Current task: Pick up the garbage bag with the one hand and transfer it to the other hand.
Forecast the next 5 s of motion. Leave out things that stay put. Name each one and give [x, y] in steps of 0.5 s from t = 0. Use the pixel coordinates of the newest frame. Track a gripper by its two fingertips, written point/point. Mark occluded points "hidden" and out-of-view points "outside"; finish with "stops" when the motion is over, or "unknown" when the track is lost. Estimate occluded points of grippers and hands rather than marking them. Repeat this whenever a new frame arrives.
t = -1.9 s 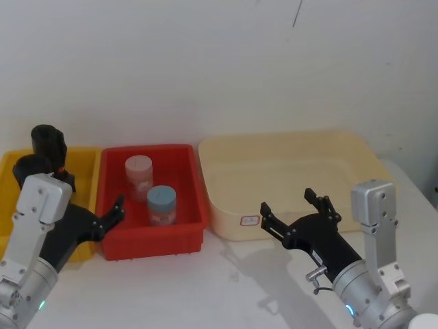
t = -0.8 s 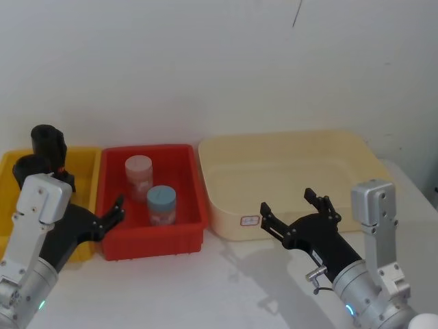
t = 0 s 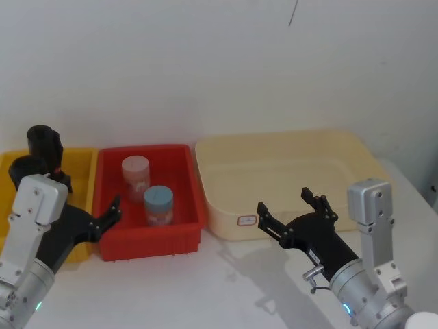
black garbage bag roll: [36, 197] [36, 197] [36, 197] [36, 197] [36, 197] [37, 197] [41, 197] [45, 196] [54, 181] [71, 147] [108, 103]
robot's left gripper: [75, 176]/[122, 196] [75, 175]/[122, 196] [49, 181]/[98, 198] [18, 181]/[69, 193] [13, 179]/[62, 190] [18, 174]/[66, 184] [29, 164]/[74, 175] [42, 162]/[69, 170] [49, 158]/[70, 164] [71, 110]/[89, 117] [112, 60]/[130, 67]

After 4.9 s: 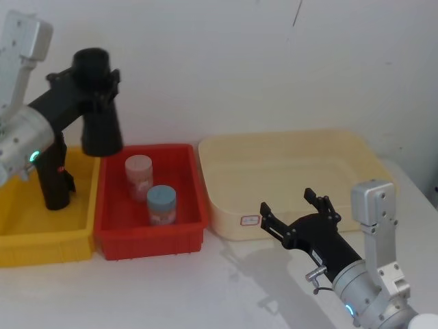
black garbage bag roll: [97, 102] [151, 109] [177, 118] [181, 119] [184, 120] [187, 121] [187, 121] [185, 121] [183, 121] [188, 122] [201, 124]
robot's left gripper: [102, 63]/[120, 71] [157, 71]/[173, 78] [186, 81]/[201, 88] [194, 83]/[209, 90] [196, 84]/[211, 91] [197, 84]/[212, 91] [197, 84]/[212, 91] [197, 84]/[212, 91] [197, 84]/[212, 91] [196, 83]/[214, 92] [187, 80]/[222, 96]
robot's right gripper: [260, 202]/[303, 187] [260, 202]/[303, 187] [256, 199]/[298, 184] [221, 187]/[261, 168] [192, 167]/[231, 146] [176, 158]/[214, 136] [166, 149]/[203, 127] [156, 147]/[190, 128] [159, 142]/[178, 131] [158, 142]/[178, 131] [173, 136]/[192, 127]

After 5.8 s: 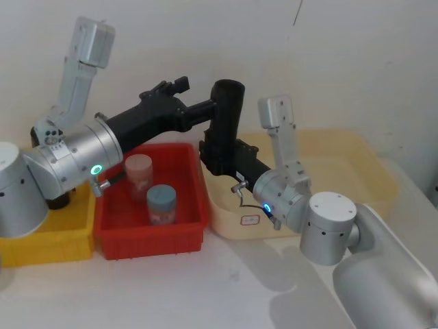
black garbage bag roll: [223, 127] [255, 128] [272, 167] stops
robot's left gripper: [189, 78]/[225, 95] [167, 76]/[206, 92] [126, 76]/[170, 91] [85, 83]/[132, 95] [47, 94]/[97, 102] [32, 98]/[83, 105] [28, 99]/[79, 106] stops
robot's right gripper: [199, 140]/[218, 135] [234, 140]/[253, 135] [256, 144]/[284, 136] [259, 147]/[295, 136] [258, 144]/[294, 133] [259, 128]/[298, 113] [243, 143]/[279, 124] [205, 186]/[236, 162] [179, 217]/[209, 190] [165, 212]/[195, 182] [160, 201]/[191, 170]

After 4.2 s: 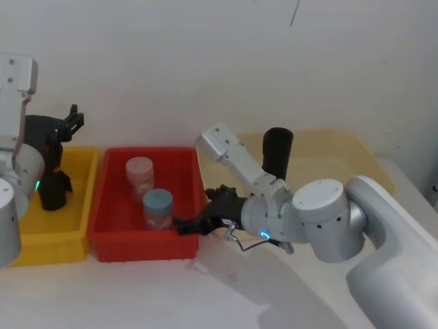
jar with blue lid: [158, 210] [160, 210] [160, 210] [160, 210] [160, 210] [160, 208] [160, 206] [157, 198] [175, 174] [201, 176] [228, 186]
robot's right gripper: [173, 219]/[203, 191] [162, 204]/[193, 174] [157, 206]/[188, 175] [149, 211]/[179, 181] [146, 215]/[175, 185] [146, 217]/[175, 188] [148, 210]/[168, 191] [144, 199]/[166, 183] [163, 168]/[187, 157] [216, 141]/[240, 135] [252, 139]/[282, 136]

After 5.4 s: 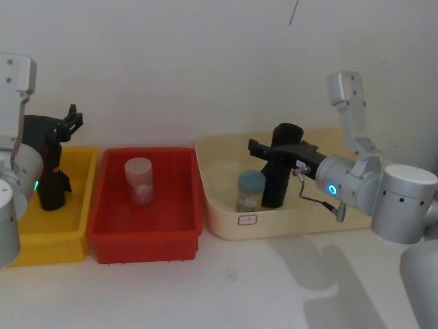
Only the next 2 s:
robot's left gripper: [26, 100]/[78, 107] [30, 99]/[81, 107] [57, 101]/[105, 112] [85, 107]/[129, 121] [94, 111]/[137, 126]
robot's right gripper: [252, 139]/[287, 136] [237, 141]/[275, 133] [210, 154]/[248, 142] [199, 160]/[237, 146] [196, 161]/[234, 147]

